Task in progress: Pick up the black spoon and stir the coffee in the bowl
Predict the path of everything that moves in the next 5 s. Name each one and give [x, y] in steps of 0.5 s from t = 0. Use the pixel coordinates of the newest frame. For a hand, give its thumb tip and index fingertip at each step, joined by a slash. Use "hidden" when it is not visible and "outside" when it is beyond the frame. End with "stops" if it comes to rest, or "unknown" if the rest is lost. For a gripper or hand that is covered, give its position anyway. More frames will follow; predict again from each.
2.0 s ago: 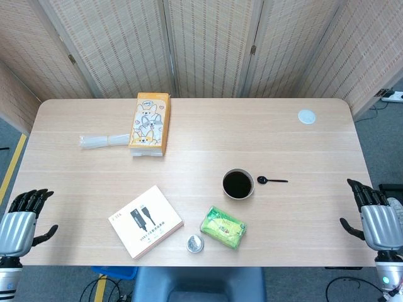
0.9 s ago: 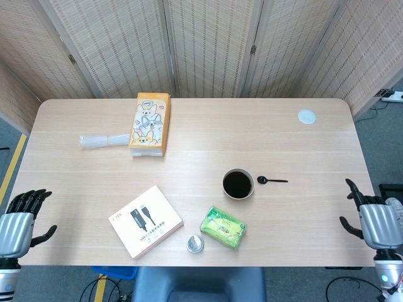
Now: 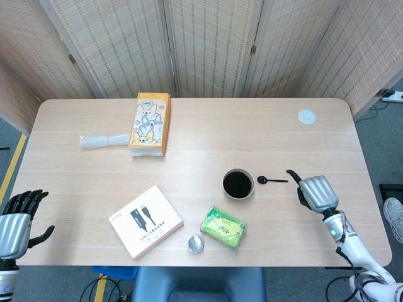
black spoon: [272, 181] [272, 181] [272, 181] [272, 179] [287, 188] [286, 192] [281, 188] [285, 189] [280, 188] [273, 198] [272, 198]
right hand: [299, 189]/[286, 171] [282, 190]/[271, 176] [274, 191]/[263, 179] [271, 193]/[260, 181] [285, 202]/[275, 190] [285, 204]/[275, 192] [289, 209]/[277, 196] [291, 207]/[280, 194] [290, 213]/[278, 199] [297, 209]/[287, 197] [296, 213]/[282, 199]

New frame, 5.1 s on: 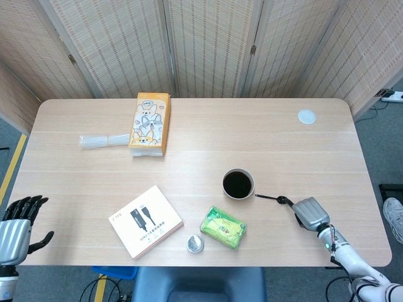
right hand: [295, 213]/[281, 199] [298, 209]/[286, 196] [296, 205]/[285, 193] [297, 207]/[287, 194] [292, 207]/[282, 184] [285, 210]/[275, 181] [280, 210]/[273, 189] [271, 206]/[268, 194] [270, 205]/[267, 196] stops

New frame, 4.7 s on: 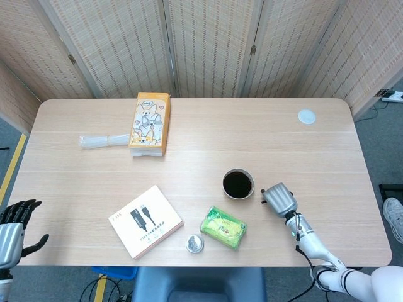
black spoon: [277, 198] [277, 198] [278, 199] [279, 199] [273, 194] [253, 187] [233, 182] [236, 186] [238, 181] [231, 184] [242, 186]
left hand: [48, 235]/[42, 202] [47, 235]/[41, 202] [47, 235]/[40, 202] [46, 235]/[40, 202] [46, 235]/[39, 201] [43, 235]/[36, 202] [40, 236]/[32, 203] [42, 236]/[35, 203] stops
right hand: [269, 203]/[265, 198] [269, 203]/[265, 198] [269, 205]/[266, 200] [272, 204]/[269, 200] [267, 198]/[265, 195] [247, 189]/[245, 186] [226, 182]/[224, 178] [230, 187]/[228, 182] [232, 181]/[230, 177] [225, 186]/[222, 181] [237, 188]/[234, 184]

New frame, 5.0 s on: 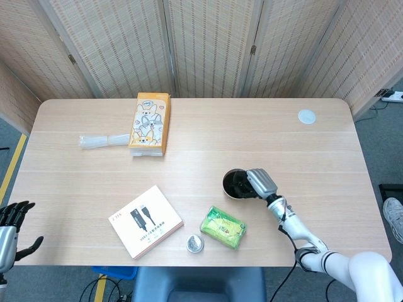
black spoon: [242, 186] [234, 183] [241, 188] [234, 182] [239, 183] [238, 183] [235, 185] [239, 183] [236, 183] [234, 187] [233, 187]
left hand: [43, 237]/[35, 204] [41, 236]/[33, 203] [43, 235]/[35, 201] [42, 235]/[34, 202] [42, 236]/[34, 202] [41, 236]/[33, 203] [41, 236]/[33, 202] [43, 235]/[36, 202] [43, 235]/[36, 202] [44, 235]/[37, 201] [49, 232]/[42, 199]
right hand: [237, 188]/[234, 184] [227, 184]/[225, 180] [235, 191]/[232, 187] [228, 182]/[225, 179] [233, 185]/[231, 181] [231, 185]/[229, 181] [228, 186]/[225, 182] [232, 185]/[230, 180] [230, 184]/[227, 180] [232, 191]/[228, 183] [258, 188]/[252, 175]

